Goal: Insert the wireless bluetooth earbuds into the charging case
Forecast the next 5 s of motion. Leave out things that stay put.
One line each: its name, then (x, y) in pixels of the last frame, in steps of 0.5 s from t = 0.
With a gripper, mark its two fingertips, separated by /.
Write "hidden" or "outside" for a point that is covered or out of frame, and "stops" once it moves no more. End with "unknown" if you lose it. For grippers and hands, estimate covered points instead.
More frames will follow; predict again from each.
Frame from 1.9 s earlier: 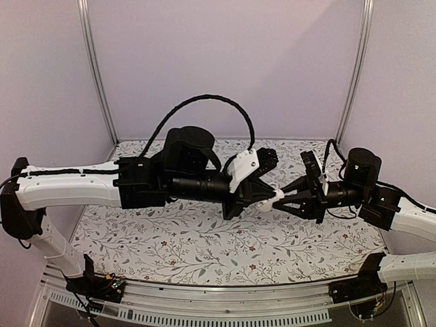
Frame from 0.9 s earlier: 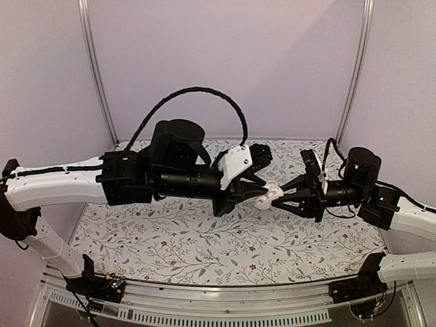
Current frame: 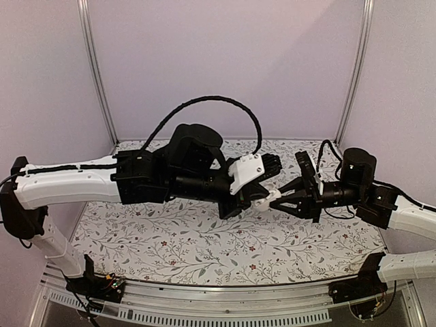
robot's left gripper: (268, 195)/(268, 195) (254, 188)/(255, 193) (243, 176)/(245, 180) (255, 190)/(256, 194) (245, 182)/(249, 194) (248, 184)/(250, 200) (249, 179)/(254, 193) (246, 180)/(250, 198) (255, 183)/(259, 200) (254, 184)/(257, 198) (249, 181)/(253, 198)

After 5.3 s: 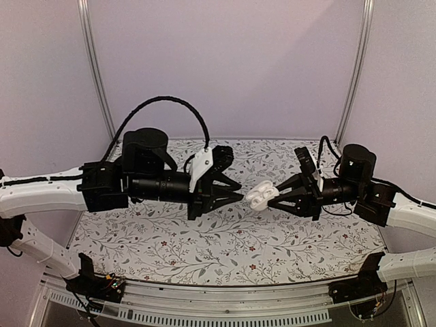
white charging case: (263, 196) (264, 194) (266, 191) (267, 190) (268, 190) (268, 191) (268, 193) (268, 193) (268, 196) (267, 191) (268, 183)
robot's left gripper: (241, 188)/(242, 196) (253, 194)/(254, 200) (253, 190)/(255, 197) (255, 192)/(256, 198) (256, 196)/(256, 197) (258, 199)/(258, 199) (256, 199)/(258, 207) (234, 169)/(239, 180) (254, 185)/(257, 194) (247, 181)/(251, 196) (235, 168)/(242, 183)
robot's right gripper: (269, 202)/(267, 196) (269, 202)/(267, 196) (270, 199)/(269, 192) (272, 197)/(271, 190) (272, 198)/(271, 191) (272, 198)/(271, 192) (272, 198)/(271, 191) (273, 198)/(272, 192) (270, 198)/(269, 192) (270, 194)/(269, 188) (269, 183)/(271, 181)

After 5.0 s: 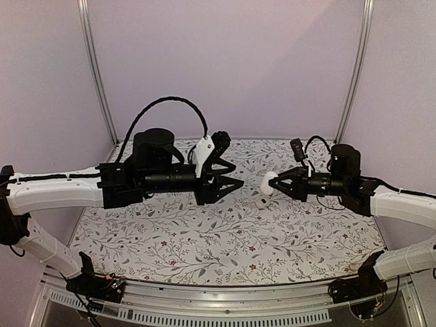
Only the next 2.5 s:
white charging case: (268, 183) (242, 191) (231, 205) stops
robot's left gripper: (235, 168)/(242, 183) (210, 165)/(227, 184) (204, 161)/(224, 181) (203, 160)/(222, 179) (201, 163)/(221, 181) (180, 150)/(201, 156)
robot's right gripper: (269, 183)/(271, 181) (242, 190)/(244, 189) (229, 202)/(231, 201) (228, 200)/(233, 197) (229, 198)/(240, 192) (253, 151)/(272, 145)

